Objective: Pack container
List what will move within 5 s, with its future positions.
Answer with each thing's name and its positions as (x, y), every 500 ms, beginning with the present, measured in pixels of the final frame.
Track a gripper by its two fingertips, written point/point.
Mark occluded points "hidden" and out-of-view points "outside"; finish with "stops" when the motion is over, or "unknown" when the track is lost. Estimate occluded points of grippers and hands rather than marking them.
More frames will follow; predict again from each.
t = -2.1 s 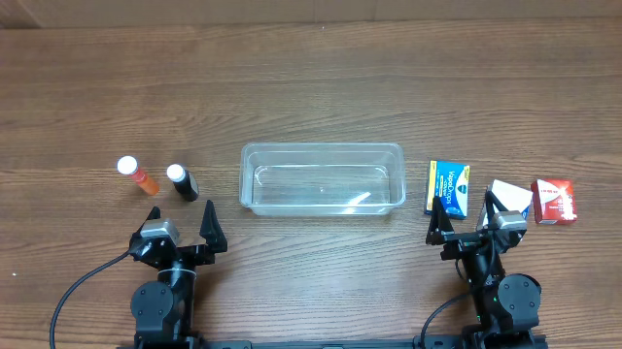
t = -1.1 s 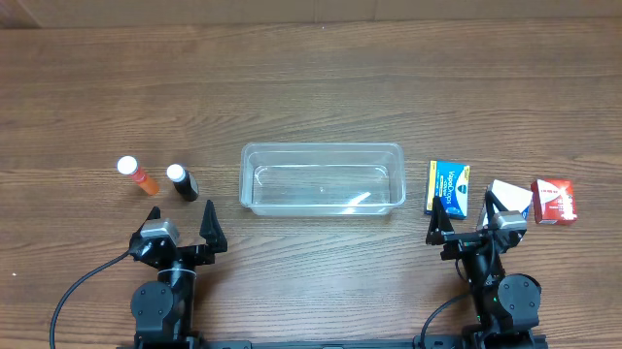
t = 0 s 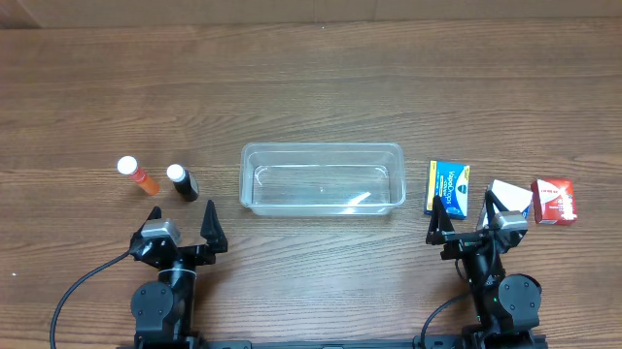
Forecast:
dark bottle with white cap: (183, 182) (183, 182) (183, 182) (183, 182) (185, 182) (219, 172) (253, 163) (262, 169) stops
robot's left gripper: (160, 208)/(209, 202) (141, 204)/(197, 193) (135, 195)/(194, 181) (146, 188)/(196, 173) (159, 177)/(199, 167) (174, 175)/(187, 172) (242, 147)/(256, 147) (258, 159)/(270, 159) (238, 152)/(274, 152) (77, 186)/(128, 155) (117, 177)/(145, 162)
robot's right gripper: (436, 198)/(485, 194) (443, 174)/(495, 177) (432, 170)/(484, 176) stops

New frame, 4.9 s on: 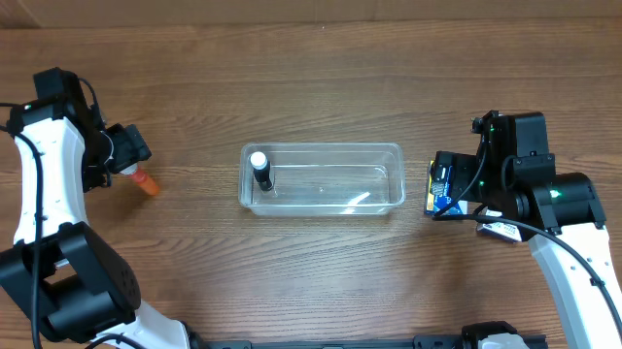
orange tube with white cap: (138, 175) (146, 179) (237, 178) (254, 182) (253, 189) (252, 194) stops
blue and yellow VapoDrops box: (448, 189) (448, 189) (448, 189) (448, 189) (448, 189) (448, 189) (448, 189) (448, 189) (448, 189) (447, 164) (446, 139)
robot's left gripper: (108, 180)/(146, 157) (127, 178)/(139, 171) (220, 171)/(235, 170) (246, 179)/(259, 179) (247, 188)/(259, 187) (239, 185)/(267, 184) (119, 150)/(178, 128) (126, 153)/(182, 131) stops
robot's right gripper: (433, 170)/(486, 177) (433, 170)/(486, 177) (466, 161)/(517, 180) (463, 162)/(513, 180) (463, 162)/(513, 181) (463, 162)/(513, 181) (459, 160)/(508, 178) (422, 183)/(466, 191) (425, 181)/(469, 189) (427, 190)/(461, 196) (421, 143)/(459, 147)

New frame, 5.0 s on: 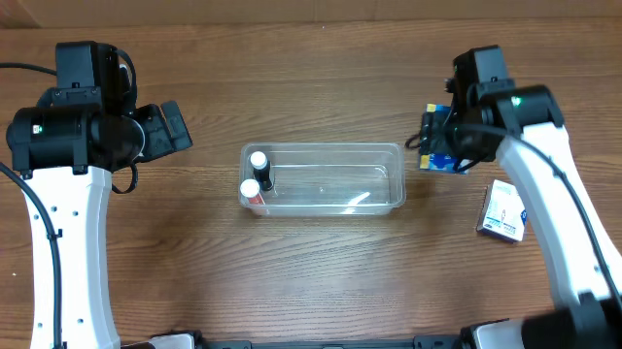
blue and yellow VapoDrops box: (446, 139) (378, 172) (369, 176) stops
white box: (505, 210) (505, 210) (505, 210) (505, 210) (504, 210) (486, 208) (429, 197) (372, 186) (332, 181) stops
robot's right gripper: (421, 143)/(459, 147) (361, 173)/(395, 176) (358, 174)/(400, 177) (512, 161)/(557, 191) (485, 191)/(527, 215) (479, 200)/(511, 218) (466, 148)/(502, 161) (320, 168)/(355, 169) (317, 175)/(358, 176) (388, 113)/(440, 128) (543, 166)/(592, 187)

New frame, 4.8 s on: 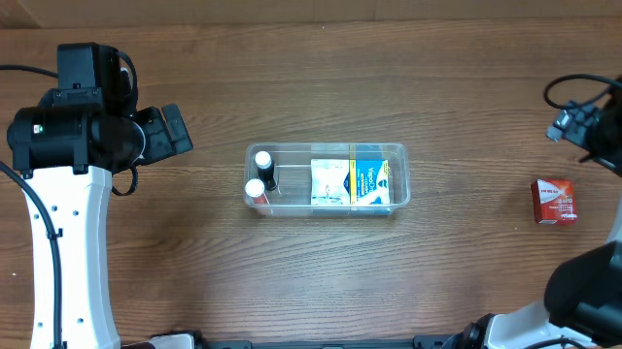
red box: (554, 202) (554, 202) (547, 197) (518, 166) (456, 172) (393, 179) (368, 181) stops
robot's left gripper: (127, 158)/(183, 136) (127, 156)/(183, 134) (127, 156)/(183, 134) (127, 155)/(183, 133) (127, 156)/(183, 135) (127, 158)/(183, 137) (136, 144)/(194, 129) (137, 200)/(197, 191) (138, 249)/(198, 240) stops
robot's right gripper: (555, 134)/(607, 161) (533, 191)/(582, 204) (528, 195)/(561, 204) (462, 149)/(493, 154) (350, 162)/(381, 164) (347, 178)/(392, 180) (440, 97)/(490, 117) (479, 164)/(529, 190) (474, 200)/(525, 225) (455, 194)/(506, 200) (435, 200)/(486, 192)

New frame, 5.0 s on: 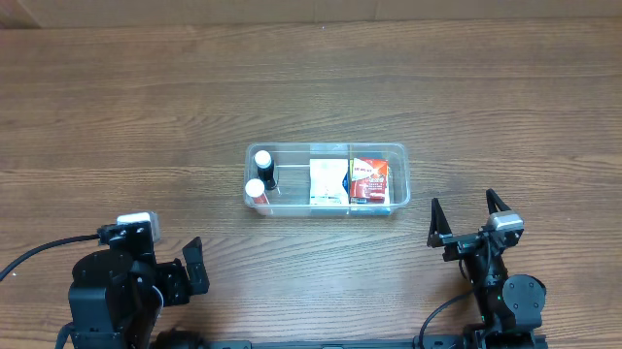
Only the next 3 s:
robot's left gripper: (138, 249)/(199, 241) (139, 249)/(199, 241) (141, 249)/(200, 242) (156, 203)/(209, 199) (160, 208)/(211, 203) stops

